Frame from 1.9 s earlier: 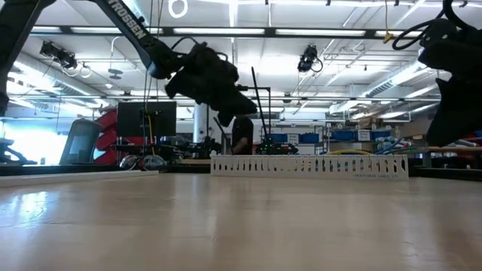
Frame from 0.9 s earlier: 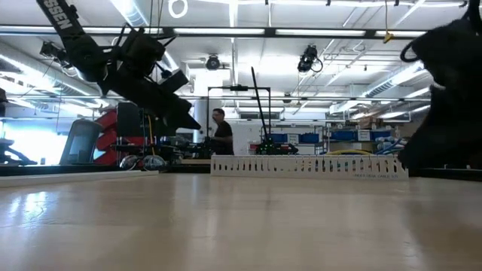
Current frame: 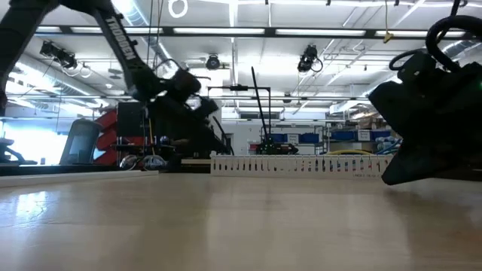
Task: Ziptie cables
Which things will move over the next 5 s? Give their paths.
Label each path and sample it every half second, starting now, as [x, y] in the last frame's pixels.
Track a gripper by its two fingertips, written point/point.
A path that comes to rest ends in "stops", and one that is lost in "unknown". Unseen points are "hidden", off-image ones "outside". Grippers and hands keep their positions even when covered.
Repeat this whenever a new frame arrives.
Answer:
white slotted cable duct: [309, 166] [301, 166] [293, 166] [285, 166] [285, 166] [285, 166] [274, 166] [264, 166] [278, 168] [293, 169] [293, 169]
black zip tie: [261, 117] [272, 119] [282, 121] [293, 123] [294, 119] [295, 116] [294, 114] [294, 113] [289, 104] [284, 95] [285, 96]
robot's left gripper: [227, 148]/[227, 150] [223, 169]/[223, 170] [198, 179]/[196, 178] [180, 170]/[177, 167] [202, 140]/[201, 139] [195, 134]/[195, 135] [212, 161]/[212, 161] [226, 173]/[226, 173] [261, 134]/[261, 134] [278, 106]/[278, 106] [263, 119]/[263, 119]
robot's right gripper: [390, 179]/[390, 179] [387, 175]/[387, 175] [366, 165]/[366, 165] [316, 170]/[316, 170] [333, 175]/[333, 175] [364, 171]/[364, 171] [348, 155]/[348, 155] [308, 169]/[308, 169] [273, 152]/[273, 152] [279, 150]/[279, 150] [289, 104]/[289, 104]

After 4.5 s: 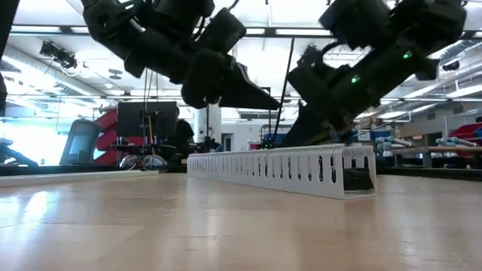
white slotted cable duct: [293, 169] [293, 169] [291, 168] [282, 161] [273, 168] stops
black zip tie: [284, 95] [285, 96] [289, 101] [300, 115] [291, 113] [290, 108] stops
robot's left gripper: [278, 106]/[278, 106] [263, 119]/[263, 119] [257, 145]/[257, 145] [243, 159]/[243, 160] [241, 118]/[241, 118] [195, 74]/[195, 74] [144, 95]/[144, 95] [104, 114]/[104, 114] [95, 132]/[95, 131] [100, 135]/[104, 133] [95, 165]/[100, 165]
robot's right gripper: [279, 150]/[279, 150] [289, 104]/[289, 104] [292, 147]/[292, 147] [325, 159]/[325, 159] [310, 112]/[310, 112] [378, 95]/[378, 95] [428, 76]/[428, 76] outside outside outside outside

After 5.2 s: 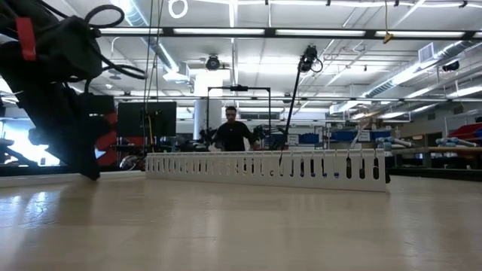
white duct cover: [69, 178] [71, 170] [104, 136] [158, 85] [223, 74] [308, 91] [325, 109] [331, 153] [363, 215] [385, 227] [401, 234]
robot's left gripper: [90, 176]/[96, 177] [94, 178]/[94, 178] [123, 132]/[123, 132] [196, 42]/[196, 42] [250, 28]/[250, 28] [354, 30]/[354, 30] [368, 74]/[367, 69] [360, 24]/[356, 13] [342, 54]/[343, 53] [243, 101]/[243, 101] [175, 127]/[175, 127]
robot's right gripper: outside outside outside [464, 104]/[464, 104] outside [472, 32]/[472, 32] [475, 34]/[475, 34] [478, 38]/[478, 38] outside outside outside

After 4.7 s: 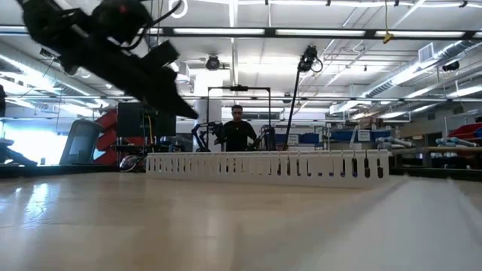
white duct cover: [399, 233] [403, 234] [403, 234] [403, 234] [403, 234] [403, 234] [376, 223] [331, 206] [333, 190] [335, 197] [335, 197]
robot's left gripper: [201, 116]/[201, 116] [168, 137]/[168, 137] [164, 142]/[164, 142] [166, 139]/[166, 139] [167, 138]/[167, 138] [167, 138]/[167, 138] [168, 137]/[168, 137] [168, 137]/[168, 137] [170, 134]/[170, 133] [169, 122]/[169, 122] [163, 153]/[163, 153]
robot's right gripper: outside outside outside [462, 108]/[462, 108] outside outside/[470, 166] outside/[463, 194] [473, 198]/[472, 197] [478, 124]/[477, 124] [454, 110]/[454, 110] [466, 166]/[440, 167]

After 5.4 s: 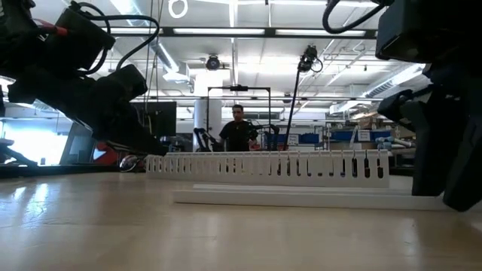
white duct cover: [335, 197] [343, 188] [365, 119] [365, 133] [365, 148] [365, 148] [365, 148] [365, 148] [365, 148] [366, 146] [372, 129]
robot's left gripper: [165, 153]/[165, 152] [167, 150]/[167, 149] [167, 150]/[167, 149] [167, 150]/[167, 150] [171, 143]/[171, 142] [181, 133]/[181, 128] [186, 135]/[187, 129] [200, 149]/[202, 143] [210, 155]/[210, 148] stops
robot's right gripper: [457, 203]/[427, 198] [424, 195]/[423, 195] [383, 108]/[383, 108] [357, 141]/[357, 141] [351, 118]/[350, 119] [362, 75]/[361, 77] outside outside [443, 125]/[437, 114] [434, 166]/[426, 149] [436, 139]/[436, 139]

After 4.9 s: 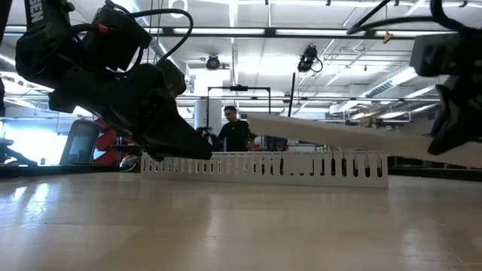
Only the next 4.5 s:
white duct cover: [371, 139] [377, 103] [375, 117] [376, 139] [377, 161] stops
robot's left gripper: [210, 156]/[210, 149] [210, 156]/[210, 149] [215, 150]/[215, 144] [224, 129]/[225, 120] [225, 126]/[226, 117] [228, 116]/[229, 106] [228, 116]/[229, 106] [230, 112]/[231, 102] [243, 87]/[243, 74] [256, 95]/[256, 87]
robot's right gripper: [433, 148]/[432, 147] [448, 98]/[448, 98] [443, 111]/[442, 112] [418, 124]/[418, 125] [418, 138]/[417, 150] [386, 123]/[383, 142] [386, 76]/[383, 88] [442, 86]/[435, 92] outside outside

